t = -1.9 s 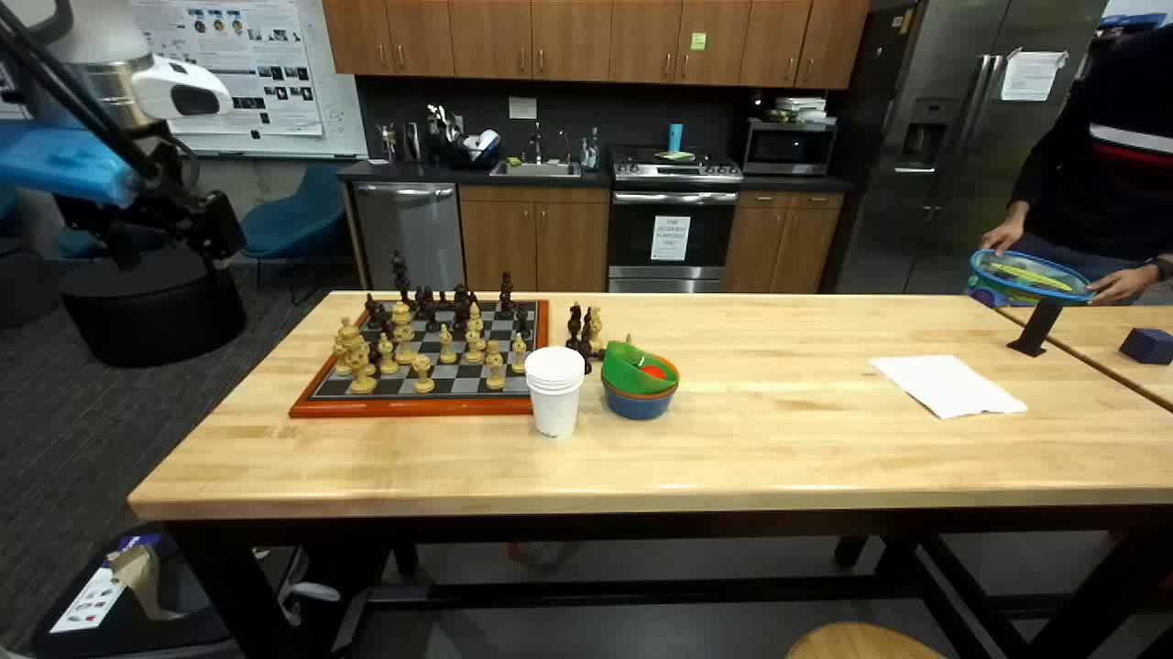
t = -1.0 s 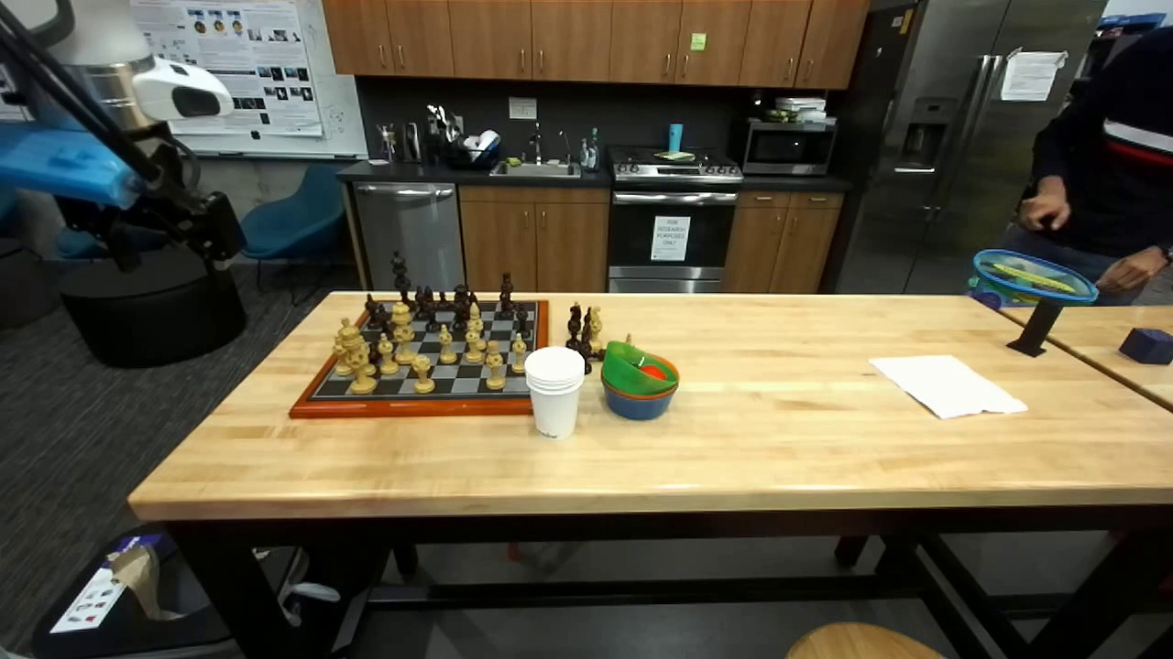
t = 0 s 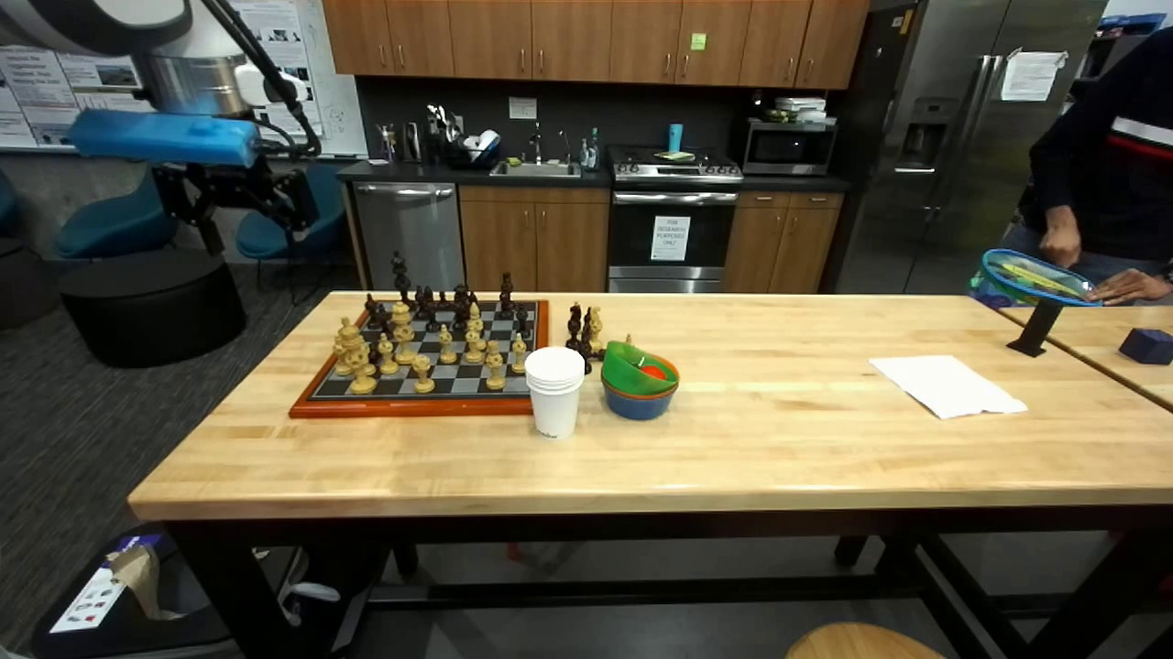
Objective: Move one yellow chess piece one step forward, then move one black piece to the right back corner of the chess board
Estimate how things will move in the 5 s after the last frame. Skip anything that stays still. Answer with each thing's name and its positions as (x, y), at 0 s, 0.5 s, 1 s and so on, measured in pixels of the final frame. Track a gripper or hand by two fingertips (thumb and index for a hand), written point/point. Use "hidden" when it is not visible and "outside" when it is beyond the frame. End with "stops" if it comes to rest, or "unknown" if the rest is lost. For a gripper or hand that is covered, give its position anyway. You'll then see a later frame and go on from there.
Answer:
green toy block: hidden hidden hidden hidden hidden hidden (1007, 263) (1010, 254) (1018, 217) (1074, 212) (1100, 226)
hand on the left: (1070, 264)/(1056, 264) (1028, 250)/(1014, 253) (985, 250)/(972, 252) (982, 253)/(970, 257) (992, 252)/(979, 260) (980, 251)/(967, 259) (985, 256)/(974, 264) (1010, 252)/(1003, 265) (992, 216)/(986, 237) (1028, 268)/(1018, 280) (1029, 251)/(1015, 264)
hand on the right: (1098, 289)/(1087, 300) (1059, 259)/(1046, 271) (1047, 241)/(1033, 254) (1043, 236)/(1030, 249) (1058, 235)/(1045, 248) (1104, 231)/(1092, 247) (1133, 224)/(1122, 239) (1102, 208)/(1096, 221) (1060, 197)/(1068, 213) (1092, 191)/(1111, 205) (1111, 196)/(1128, 213)
gripper: (299, 261)/(225, 256) (303, 260)/(229, 256) (311, 271)/(238, 267) (341, 283)/(271, 280) (369, 286)/(311, 284) (382, 296)/(343, 294) (393, 295)/(338, 292) (415, 302)/(355, 299) (441, 311)/(384, 308) (454, 315)/(398, 312) (452, 320)/(412, 317)

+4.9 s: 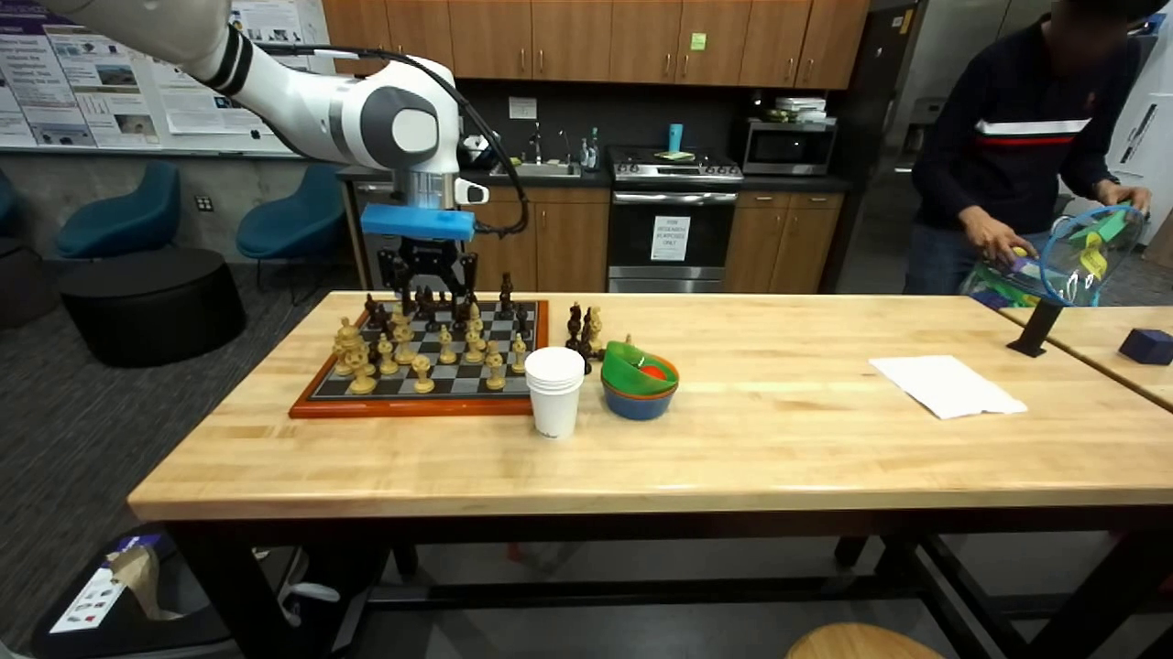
green toy block: (1100, 225) (1105, 230) (1111, 234) (1104, 231) (1041, 196) (1105, 185) hidden hidden hidden (1158, 292) (1157, 277)
hand on the left: (1028, 249)/(1014, 262) (1033, 261)/(1024, 277) (1041, 269)/(1030, 283) (1039, 261)/(1028, 273) (1003, 190)/(992, 203) (1077, 178)/(1068, 202) (1171, 271)/(1169, 286) outside outside outside outside
hand on the right: (1112, 196)/(1129, 212) (1107, 196)/(1123, 216) (1114, 198)/(1131, 217) (1109, 198)/(1120, 218) (1052, 192)/(1036, 218) (1140, 181)/(1123, 200) outside outside outside outside outside
gripper: (454, 319)/(409, 316) (441, 325)/(424, 324) (445, 328)/(421, 326) (450, 328)/(421, 326) (444, 331)/(436, 331) (443, 330)/(438, 330) (440, 325)/(436, 324) stops

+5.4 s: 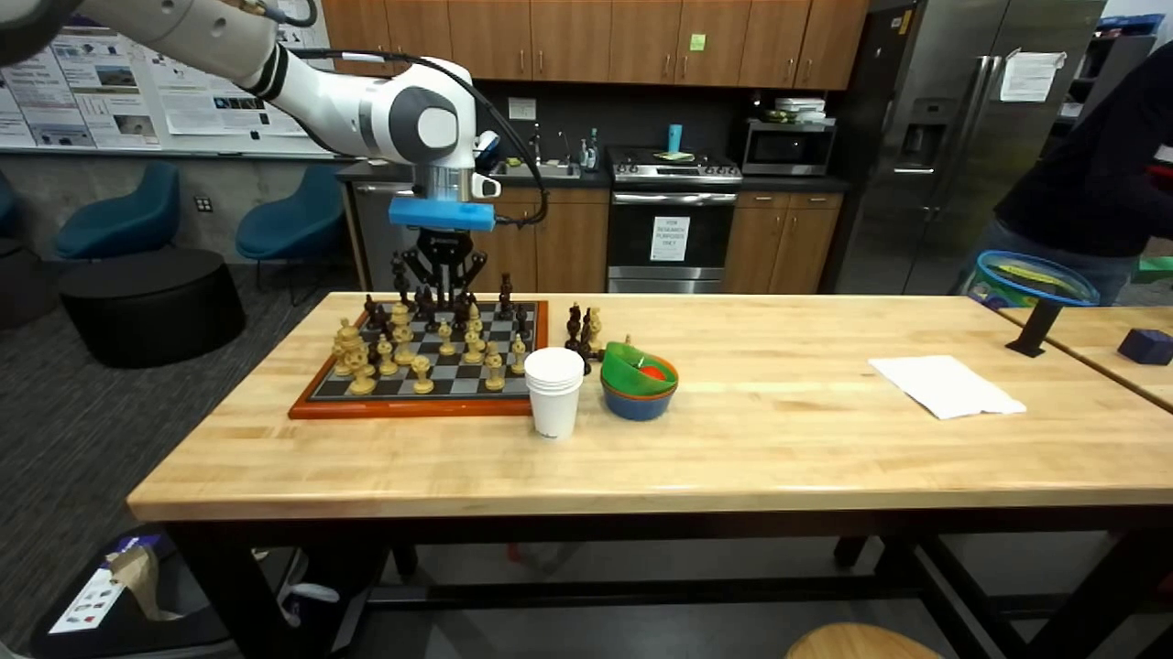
green toy block: (1156, 265) (1156, 269) (1155, 286) (1155, 295) (1156, 295) (1161, 294) (1158, 282) (1101, 203) (1107, 169) (1161, 177) (1150, 200)
hand on the left: outside outside outside outside outside outside (1163, 198)/(1162, 220) (1106, 172)/(1106, 195) (1102, 172)/(1103, 193) (1151, 195)/(1154, 212) (1158, 213)/(1165, 230)
gripper: (451, 309)/(443, 309) (447, 285)/(411, 283) (442, 280)/(377, 277) (439, 282)/(374, 280) (439, 282)/(374, 280) (439, 282)/(374, 280) (439, 282)/(374, 280) (439, 284)/(375, 282) (435, 281)/(374, 278) (419, 273)/(363, 270) (426, 274)/(374, 272)

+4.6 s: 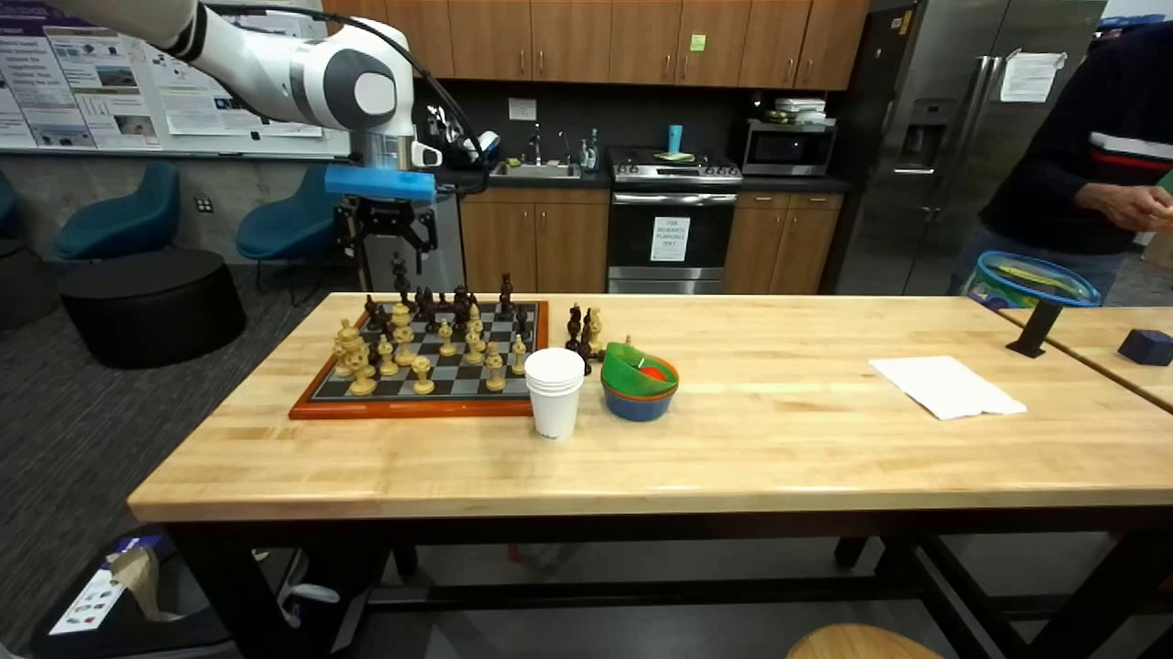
green toy block: (1166, 181) (1147, 203) hidden hidden hidden hidden hidden hidden hidden hidden hidden
hand on the left: (1167, 198)/(1169, 216) (1157, 221)/(1164, 237) (1171, 289)/(1166, 309) (1171, 291)/(1166, 308) (1163, 290)/(1160, 304) (1103, 242)/(1087, 254) (1019, 225)/(1004, 236) (1033, 214)/(1015, 225) (1029, 262)/(1019, 271) (1037, 232)/(1027, 244) (1095, 220)/(1086, 239)
hand on the right: outside outside outside outside outside outside (1098, 218)/(1083, 234) (1049, 220)/(1053, 234) (1066, 233)/(1079, 250) outside outside
gripper: (418, 273)/(362, 271) (429, 274)/(378, 273) (446, 285)/(397, 283) (462, 292)/(413, 290) (472, 300)/(423, 298) (481, 294)/(432, 293) (488, 300)/(440, 300) (492, 305)/(451, 305) (485, 310)/(471, 310) stops

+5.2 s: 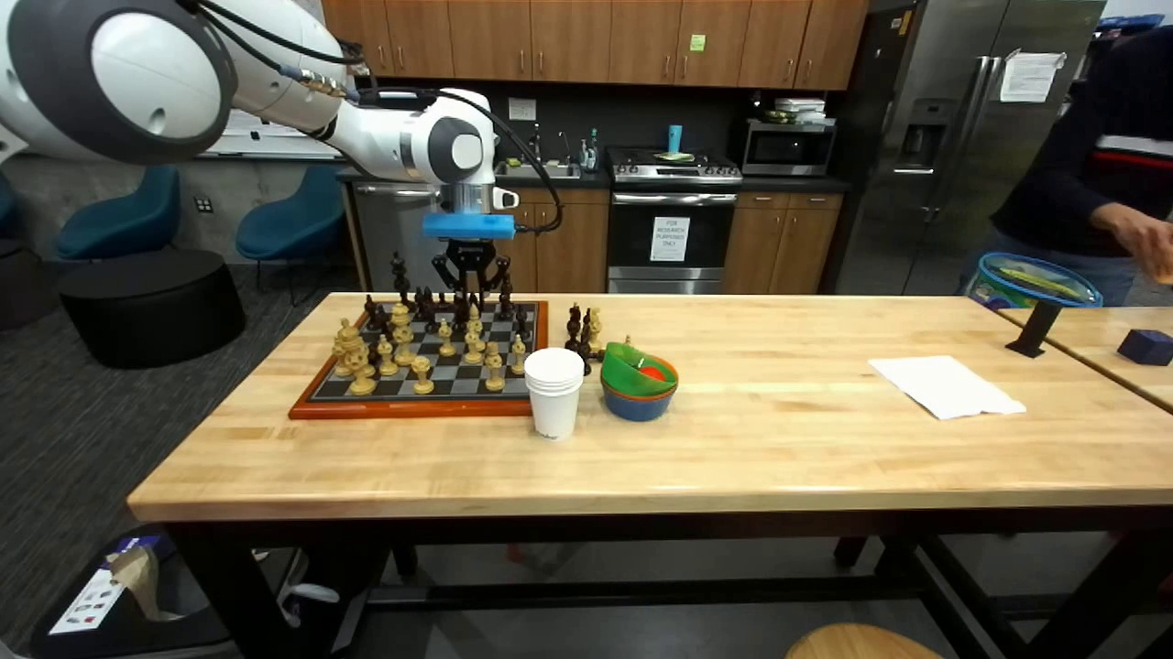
black chess piece: (466, 300) (466, 300) (466, 300) (473, 295) (478, 293) (480, 293) (494, 295) (499, 298) (502, 298) stops
hand on the left: (1171, 247)/(1164, 273) (1171, 289)/(1168, 308) (1171, 293)/(1169, 313) (1171, 277)/(1170, 295) outside outside outside outside (1017, 218)/(1004, 229) (1016, 236)/(1003, 247) (1000, 248)/(986, 256)
gripper: (482, 309)/(468, 309) (481, 309)/(468, 309) (478, 308)/(465, 308) (480, 306)/(467, 306) (488, 303)/(475, 303) (490, 299)/(477, 300) (506, 296)/(494, 296) (511, 299)/(498, 300) stops

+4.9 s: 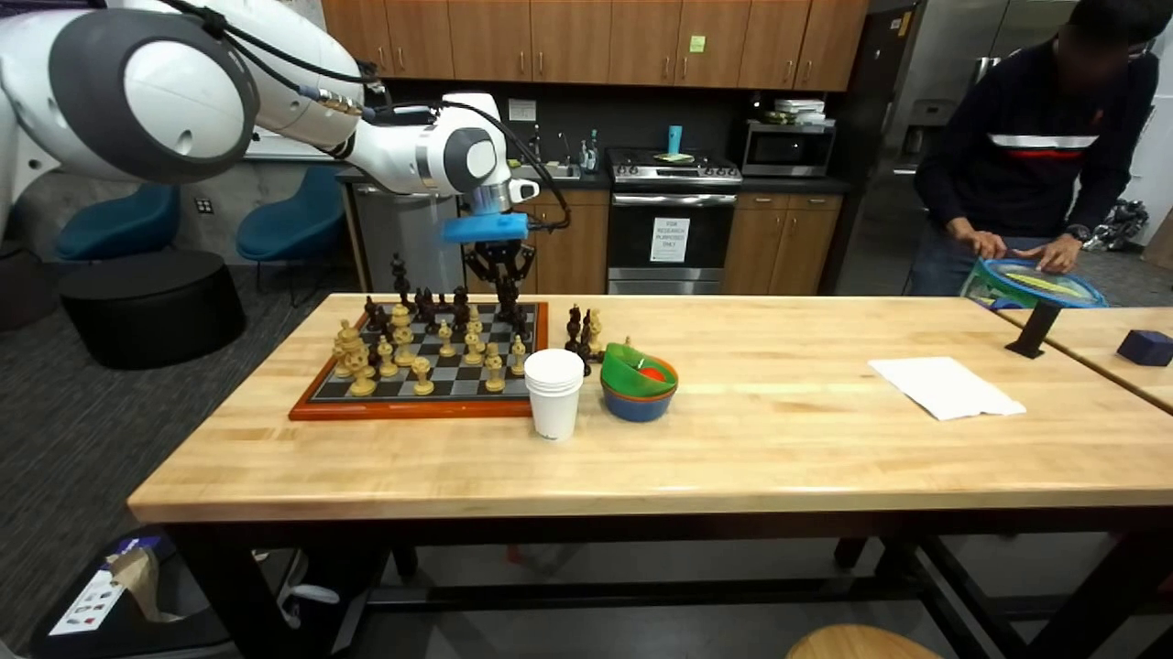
hand on the left: (1003, 249)/(988, 256) (989, 245)/(978, 255) (1030, 276)/(1021, 287) (1071, 233)/(1062, 246) (1127, 176)/(1120, 194) outside outside outside outside outside outside
hand on the right: (1023, 253)/(1039, 267) (1136, 227)/(1154, 238) (1123, 221)/(1112, 242) (1135, 222)/(1126, 240) (1129, 216)/(1125, 234) outside outside outside outside outside outside
gripper: (516, 295)/(504, 296) (524, 291)/(512, 293) (526, 289)/(514, 291) (529, 289)/(511, 291) (536, 283)/(498, 288) (540, 287)/(507, 291) (527, 291)/(513, 292) (533, 295)/(508, 297) (535, 296)/(511, 298) (501, 282)/(461, 283) (429, 250)/(367, 247)

